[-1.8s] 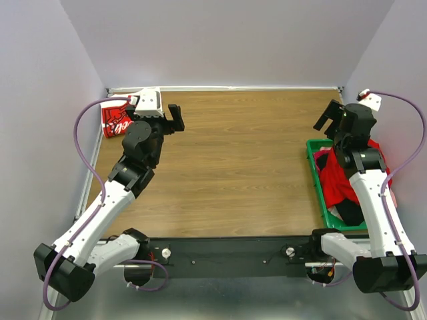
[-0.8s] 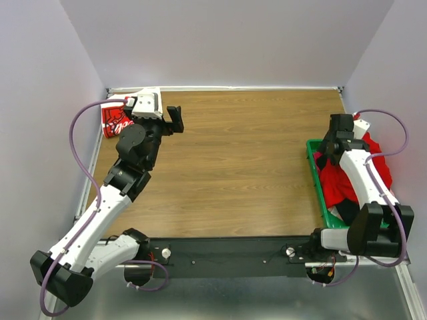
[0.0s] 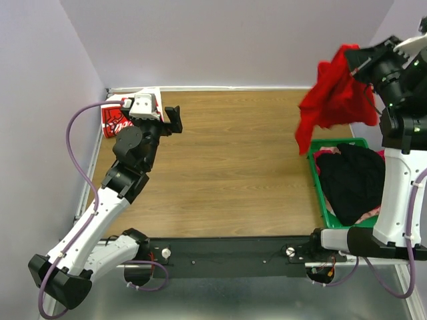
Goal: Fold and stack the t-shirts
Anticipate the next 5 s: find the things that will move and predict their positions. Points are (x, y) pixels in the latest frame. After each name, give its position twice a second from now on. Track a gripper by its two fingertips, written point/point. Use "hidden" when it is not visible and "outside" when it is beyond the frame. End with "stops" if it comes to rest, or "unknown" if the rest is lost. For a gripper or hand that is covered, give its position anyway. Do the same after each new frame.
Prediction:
red t-shirt: (336, 97) (232, 142) (209, 152) (208, 152) (207, 152) (218, 149) (246, 155) (239, 156) (236, 157) stops
robot's left gripper: (151, 104)/(177, 106) (146, 107)/(172, 107) (164, 119)/(187, 120) (165, 158)/(185, 155) (170, 170)/(188, 167) (185, 170)/(185, 170) (185, 136)/(195, 135) (172, 168)/(186, 164) (157, 175)/(166, 169) (161, 177)/(169, 173) (166, 177)/(171, 175)
robot's right gripper: (346, 51)/(346, 51) (280, 65)/(294, 70) (266, 128)/(282, 133) (240, 161)/(253, 162) (240, 167)/(244, 167) (251, 153)/(251, 153) (280, 140)/(291, 141) (278, 154)/(294, 155) stops

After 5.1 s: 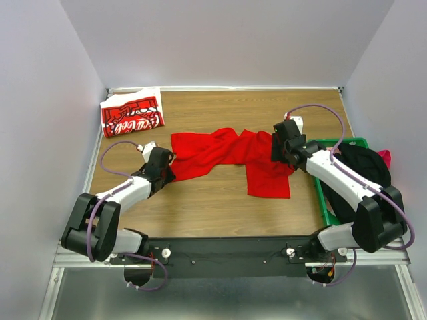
red t-shirt: (236, 157) (237, 157) (240, 156) (239, 156) (238, 157) (236, 157) (235, 157) (234, 157) (228, 138) (217, 115) (217, 119)
robot's left gripper: (167, 177)/(171, 175) (173, 168)/(173, 168) (172, 133)/(172, 133) (157, 140)/(157, 140) (154, 140)/(154, 140) (148, 140)/(148, 140) (148, 140)/(148, 140) (148, 140)/(148, 140) (150, 125)/(150, 125) (108, 59)/(108, 59) (84, 40)/(84, 40)
robot's right gripper: (277, 156)/(293, 157) (276, 157)/(292, 157) (272, 173)/(287, 174) (276, 190)/(290, 193) (280, 192)/(292, 195) (283, 193)/(292, 196) (280, 195)/(283, 196) (279, 196)/(279, 196) (283, 114)/(283, 114) (327, 36)/(327, 36) outside

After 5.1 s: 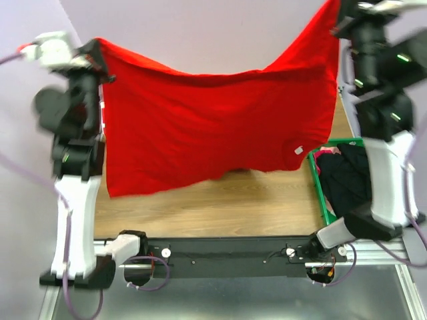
red t-shirt: (217, 119) (217, 117) (211, 77) (223, 126) (213, 165) (208, 172) (206, 173) (209, 171) (228, 162) (231, 160) (232, 160)
robot's left gripper: (97, 38)/(97, 38) (132, 49)/(132, 49) (67, 67)/(67, 67) (50, 68)/(50, 68) (144, 103)/(156, 100) (159, 111)/(173, 109) (161, 133)/(174, 131) (161, 137)/(175, 135) (163, 141)/(177, 138) (168, 149)/(181, 147) (172, 150)/(185, 148)
robot's right gripper: outside (296, 1)/(296, 1) outside outside (262, 43)/(277, 40) (254, 89)/(274, 87) (235, 138)/(252, 137) (242, 139)/(258, 140) (261, 123)/(278, 126) (262, 125)/(280, 128) (260, 139)/(278, 142)

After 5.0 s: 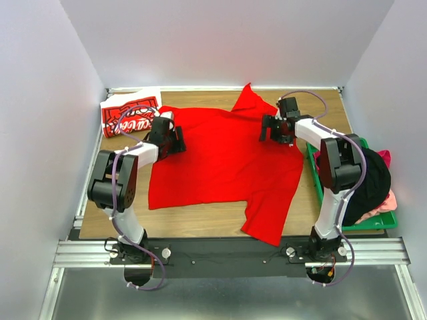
red t-shirt: (232, 160) (229, 156) (229, 153) (229, 153) (227, 150) (224, 145) stops
robot's left gripper: (172, 149)/(185, 147) (172, 140)/(185, 138) (169, 141)/(182, 139) (170, 160)/(184, 157) (169, 151)/(182, 148) (166, 139)/(178, 136) (146, 145)/(156, 141) (144, 172)/(151, 167) (143, 177)/(149, 173) (148, 173)/(148, 173) (147, 163)/(147, 163)
robot's right gripper: (260, 140)/(278, 143) (256, 131)/(273, 135) (254, 125)/(270, 129) (258, 129)/(275, 132) (256, 142)/(274, 145) (254, 133)/(271, 137) (255, 126)/(273, 130) (259, 129)/(277, 132) (259, 130)/(277, 133) (259, 131)/(277, 134) (258, 159)/(276, 161)

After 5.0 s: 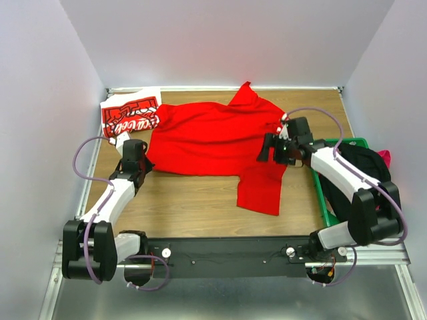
red t-shirt: (224, 143) (225, 143) (225, 143) (225, 143) (225, 143) (225, 144) (225, 146) (224, 147) (223, 143) (223, 137) (222, 135)
robot's left gripper: (147, 163)/(147, 163) (152, 160)/(152, 160) (154, 159)/(154, 159) (154, 159)/(154, 159) (154, 159)/(154, 159) (150, 157)/(150, 157) (146, 158)/(146, 158) (145, 160)/(145, 160) (150, 160)/(150, 160) (144, 153)/(144, 153) (146, 143)/(146, 143)
robot's right gripper: (258, 159)/(276, 162) (263, 192)/(280, 197) (274, 209)/(288, 214) (276, 211)/(284, 214) (277, 211)/(277, 211) (279, 207)/(279, 207) (288, 208)/(288, 208) (289, 197)/(289, 197) (278, 155)/(278, 155) (282, 127)/(282, 127) (283, 122)/(283, 122)

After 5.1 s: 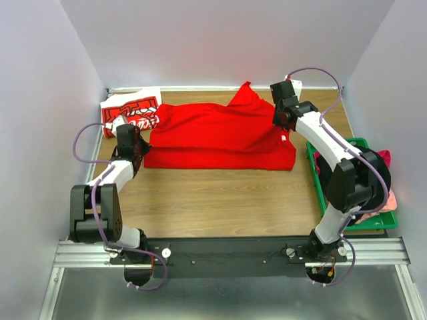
robot's left gripper: (146, 143)/(146, 143) (145, 137)/(152, 133) (153, 135)/(165, 130) (157, 143)/(169, 139) (156, 144)/(169, 140) (156, 144)/(169, 140) (156, 144)/(169, 140) (156, 145)/(169, 141) (156, 145)/(169, 141) (158, 146)/(171, 142) (177, 147)/(189, 144)
robot's right gripper: (283, 122)/(283, 122) (276, 112)/(276, 112) (264, 128)/(278, 129) (264, 151)/(271, 152) (264, 151)/(270, 152) (267, 149)/(269, 149) (264, 140)/(264, 140) (252, 130)/(252, 130) (245, 123)/(248, 124) (239, 124)/(252, 127) (252, 147)/(267, 150)

